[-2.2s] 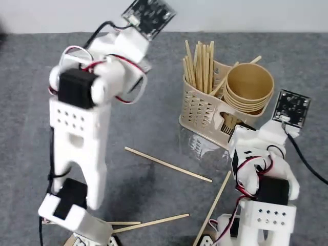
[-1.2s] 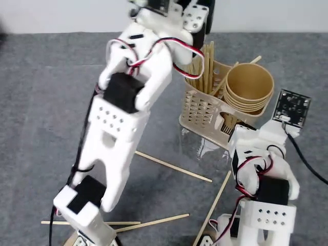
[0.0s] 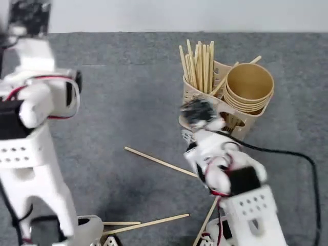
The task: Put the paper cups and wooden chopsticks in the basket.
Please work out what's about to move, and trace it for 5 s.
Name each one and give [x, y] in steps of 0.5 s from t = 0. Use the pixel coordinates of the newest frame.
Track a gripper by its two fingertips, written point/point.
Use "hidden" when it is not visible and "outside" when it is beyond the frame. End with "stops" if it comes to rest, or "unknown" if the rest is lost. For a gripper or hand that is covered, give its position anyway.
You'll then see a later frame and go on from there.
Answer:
wooden chopstick: [168, 165] [168, 165] [168, 165] [169, 144] [170, 123] [188, 84] [211, 42] [211, 75] [211, 82] stops
left gripper: [60, 77]/[76, 78] [46, 108]/[58, 107] [31, 139]/[41, 136] [41, 147]/[49, 144] [50, 155]/[57, 152] [55, 156]/[62, 154] [59, 156]/[66, 155] [60, 156]/[66, 154] [57, 156]/[63, 154] [42, 158]/[48, 155] [32, 159]/[38, 156]
right gripper: [189, 149]/[198, 140] [161, 153]/[169, 145] [133, 157]/[139, 149] [143, 133]/[149, 127] [153, 109]/[159, 105] [178, 66]/[184, 63] [207, 17]/[213, 16] [216, 50]/[233, 47] [195, 120]/[211, 111] [168, 185]/[178, 171] [152, 223]/[156, 207]

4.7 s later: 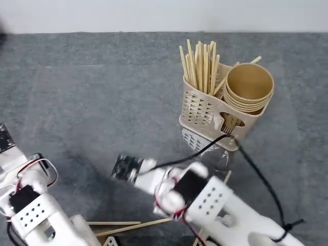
wooden chopstick: [91, 223] [91, 223] hidden hidden hidden hidden hidden [91, 223] [92, 187] [92, 158] [93, 141]
left gripper: [33, 159]/[38, 156] [32, 159]/[38, 156] [32, 159]/[38, 156] [32, 159]/[38, 156] [32, 159]/[38, 156] [29, 157]/[34, 154] [25, 156]/[30, 153] stops
right gripper: [158, 208]/[165, 193] [149, 234]/[151, 217] [139, 234]/[141, 219] [137, 231]/[138, 220] [137, 229]/[138, 221] [136, 229]/[137, 221] [135, 228]/[136, 221] [133, 228]/[134, 221] [128, 220]/[129, 214] [128, 199]/[130, 194] [135, 158]/[139, 153]

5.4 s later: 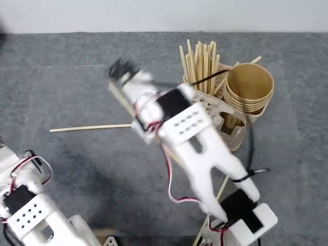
wooden chopstick: [148, 127] [173, 85] [197, 43] [205, 44] stops
left gripper: [24, 156]/[30, 153] [29, 157]/[35, 153] [34, 157]/[39, 154] [34, 157]/[39, 154] [39, 155]/[45, 153] [69, 147]/[79, 147] [90, 135]/[97, 148] [104, 121]/[110, 136] [112, 120]/[114, 129] [114, 120]/[116, 125] [125, 81]/[128, 85]
right gripper: [141, 125]/[146, 120] [166, 66]/[172, 64] [191, 8]/[198, 8] [201, 36]/[208, 36] [203, 55]/[213, 54] [204, 111]/[212, 109] [211, 131]/[218, 130] [214, 131]/[220, 130] [217, 130]/[222, 130] [232, 127]/[238, 127] [243, 126]/[249, 127]

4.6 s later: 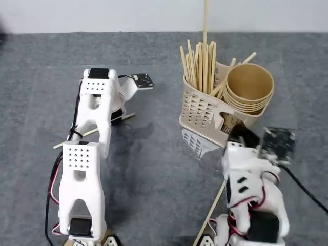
wooden chopstick: [94, 131] hidden hidden hidden hidden [198, 80] stops
wooden chopstick: [212, 211] [212, 211] [212, 211] [212, 211] [212, 211] [212, 211] [212, 211] [212, 211] [212, 211] [212, 211] [193, 210]
left gripper: [115, 119]/[117, 124] [127, 71]/[131, 75] [162, 25]/[167, 27] [197, 13]/[204, 14] [184, 45]/[194, 49] [172, 77]/[184, 84] [175, 116]/[188, 125] [182, 158]/[194, 168] [208, 182]/[220, 194] [216, 187]/[229, 195] [217, 185]/[221, 189]
right gripper: [236, 126]/[242, 127] [245, 126]/[250, 127] [251, 126]/[255, 127] [253, 126]/[258, 127] [259, 126]/[263, 127] [265, 127]/[269, 127] [257, 130]/[263, 130] [246, 135]/[254, 134] [255, 135]/[263, 135] stops

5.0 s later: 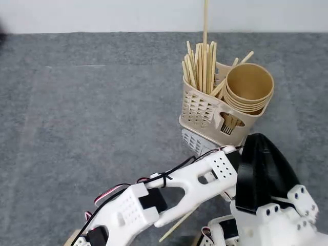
wooden chopstick: [191, 82] [190, 80] [186, 77] stops
wooden chopstick: [211, 82] [210, 79] [207, 75] [204, 73] stops
wooden chopstick: [205, 44] [203, 44] [200, 47] [198, 50] stops
wooden chopstick: [198, 80] [196, 78] [193, 74] stops
wooden chopstick: [193, 210] hidden hidden [119, 179] [120, 124] [140, 81] [175, 108] [191, 130] [201, 142] stops
beige plastic basket: [223, 107] [222, 104] [218, 101] [216, 100] stops
left gripper: [217, 185]/[221, 189] [196, 175]/[200, 179] [183, 168]/[187, 172] [159, 155]/[163, 159] [130, 106]/[136, 108] [135, 41]/[142, 40] [145, 23]/[152, 23] [95, 64]/[102, 63] [62, 103]/[68, 102] [61, 130]/[66, 129] [68, 138]/[73, 137]
right gripper: [253, 135]/[261, 134] [254, 136]/[262, 135] [255, 137]/[263, 136] [254, 130]/[262, 130] [222, 129]/[229, 128] [185, 137]/[190, 137] [175, 147]/[181, 146] [173, 153]/[180, 149] [168, 158]/[177, 150] [162, 150]/[173, 138] [164, 131]/[174, 120]

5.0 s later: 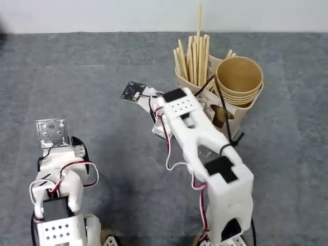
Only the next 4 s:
wooden chopstick: [201, 142] [201, 142] [199, 146] [190, 147] [163, 100] [177, 62] [201, 54] [200, 71] [200, 71]
left gripper: [68, 138]/[73, 137] [68, 137]/[73, 136] [68, 137]/[73, 136] [67, 138]/[72, 137] [68, 136]/[73, 135] [68, 136]/[73, 135] [68, 136]/[73, 135] [70, 136]/[75, 135] [84, 133]/[89, 133]
right gripper: [164, 131]/[174, 120] [165, 130]/[171, 123] [161, 132]/[165, 127] [143, 128]/[147, 123] [134, 64]/[140, 60] [162, 16]/[169, 14] [195, 0]/[202, 0] [195, 24]/[213, 18] [214, 77]/[230, 75]

